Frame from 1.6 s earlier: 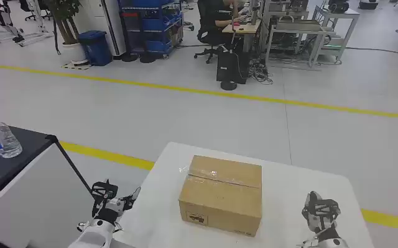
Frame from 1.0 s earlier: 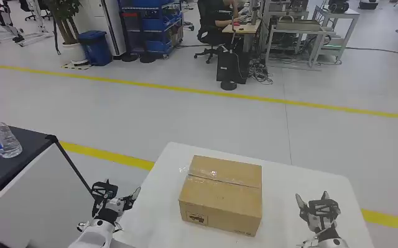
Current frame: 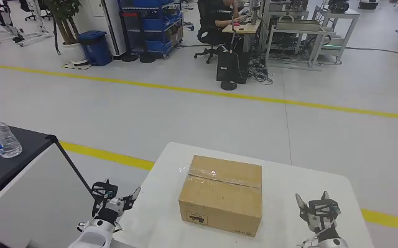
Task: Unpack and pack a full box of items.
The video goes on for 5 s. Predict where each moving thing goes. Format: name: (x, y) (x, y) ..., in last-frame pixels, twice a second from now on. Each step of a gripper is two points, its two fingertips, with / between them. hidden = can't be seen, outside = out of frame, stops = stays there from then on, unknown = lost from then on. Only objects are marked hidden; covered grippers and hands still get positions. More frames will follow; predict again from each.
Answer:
brown cardboard box: (221, 196) (220, 197) (220, 198) (220, 200) (219, 201) (219, 202) (218, 203) (218, 205) (218, 206) stops
clear packing tape strip: (221, 178) (220, 179) (220, 181) (219, 182) (219, 183) (219, 184) (218, 186) (218, 187) (217, 188) stops
left gripper: (108, 180)/(140, 187) (107, 181)/(139, 189) (106, 183)/(139, 190) (106, 184)/(138, 192) (105, 186)/(138, 193) (104, 187)/(137, 195) (104, 189)/(137, 196) (103, 190)/(136, 197) (103, 192)/(136, 199) (102, 193)/(135, 200) (101, 194)/(135, 202)
right gripper: (296, 194)/(326, 191) (295, 195)/(326, 192) (294, 197)/(327, 194) (293, 198)/(327, 195) (292, 200)/(327, 197) (292, 201)/(328, 198) (291, 203)/(328, 199) (290, 204)/(329, 201) (289, 205)/(329, 202) (288, 207)/(329, 204) (287, 208)/(330, 205)

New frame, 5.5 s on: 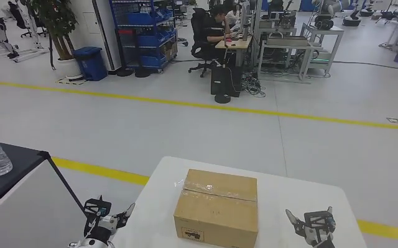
brown cardboard box: (216, 210) (214, 159) stops
clear packing tape strip: (216, 192) (214, 144) stops
left gripper: (101, 196)/(134, 203) (99, 149)/(134, 155) (99, 149)/(134, 155) (101, 148)/(135, 155) (114, 144)/(145, 158) (145, 141)/(169, 165) (147, 141)/(171, 165) stops
right gripper: (286, 210)/(330, 206) (282, 159)/(326, 156) (282, 159)/(326, 156) (282, 159)/(326, 156) (282, 159)/(326, 156) (281, 162)/(324, 157) (280, 172)/(316, 162) (278, 183)/(307, 167) (275, 187)/(297, 169) (271, 179)/(285, 166) (266, 172)/(272, 162)

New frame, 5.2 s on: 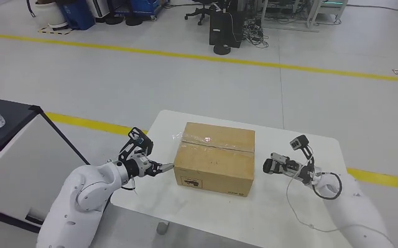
left gripper: (149, 142)/(173, 165) (149, 142)/(173, 165) (149, 142)/(173, 165) (149, 142)/(173, 165) (152, 139)/(175, 162) (161, 130)/(180, 147) (164, 125)/(181, 137) (165, 122)/(181, 130) (164, 125)/(181, 130) (168, 127)/(181, 132) (172, 126)/(180, 130)
right gripper: (264, 169)/(267, 161) (256, 173)/(259, 165) (251, 177)/(253, 169) (257, 176)/(259, 169) (266, 175)/(269, 168) (274, 177)/(276, 170) stops

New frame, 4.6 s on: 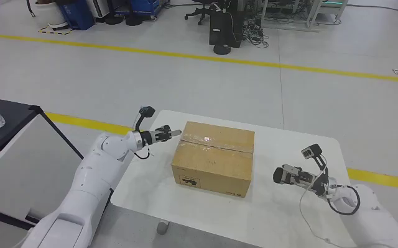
clear packing tape strip: (213, 144) (213, 144) (214, 143) (222, 141) (232, 140) (241, 140) (249, 139) (258, 140) (267, 147) stops
left gripper: (169, 127)/(182, 132) (173, 126)/(180, 130) (179, 124)/(181, 127) (196, 122)/(199, 126) (216, 121)/(218, 126) (231, 122)/(234, 127) (246, 123)/(248, 129) (261, 125)/(262, 131) (274, 131)/(274, 138) stops
right gripper: (274, 178)/(276, 170) (274, 178)/(276, 170) (274, 178)/(276, 170) (274, 178)/(276, 170) (274, 178)/(276, 170) (274, 178)/(276, 170) (274, 178)/(276, 170) (274, 177)/(277, 169) (279, 170)/(280, 160) (279, 172)/(286, 147) (274, 171)/(286, 139)

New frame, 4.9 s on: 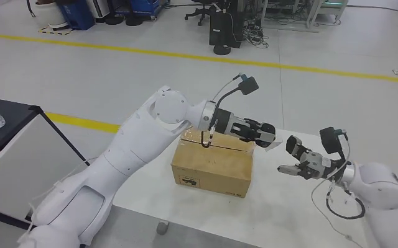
clear packing tape strip: (267, 147) (267, 147) (267, 147) (268, 147) (272, 148) (279, 147) (282, 152) (285, 160) (289, 167) (291, 170) (292, 170)
left gripper: (274, 131)/(274, 138) (274, 131)/(274, 138) (274, 131)/(274, 138) (274, 131)/(274, 138) (274, 129)/(276, 139) (267, 125)/(278, 143) stops
right gripper: (277, 169)/(289, 139) (258, 179)/(274, 135) (259, 170)/(275, 134) (262, 158)/(272, 139) (271, 149)/(273, 145) (282, 148)/(284, 144) (290, 153)/(292, 148) (297, 160)/(300, 155) (304, 170)/(307, 164) (308, 191)/(316, 173) (318, 201)/(329, 179)

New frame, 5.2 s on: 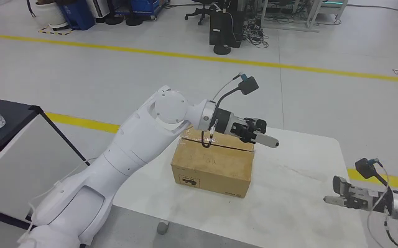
clear packing tape strip: (292, 169) (280, 173) stops
left gripper: (266, 125)/(279, 144) (266, 125)/(279, 144) (266, 125)/(279, 144) (266, 125)/(279, 144) (239, 111)/(253, 129) (214, 105)/(227, 122) (199, 109)/(211, 126) (193, 112)/(206, 126) (178, 111)/(192, 121) stops
right gripper: (324, 199)/(335, 180) (325, 211)/(335, 190) (311, 201)/(312, 179) (302, 197)/(301, 173) (300, 196)/(299, 171) (300, 196)/(299, 171) (300, 196)/(299, 171) (300, 196)/(299, 171) (300, 196)/(299, 171) (287, 191)/(286, 161) (261, 168)/(267, 149)

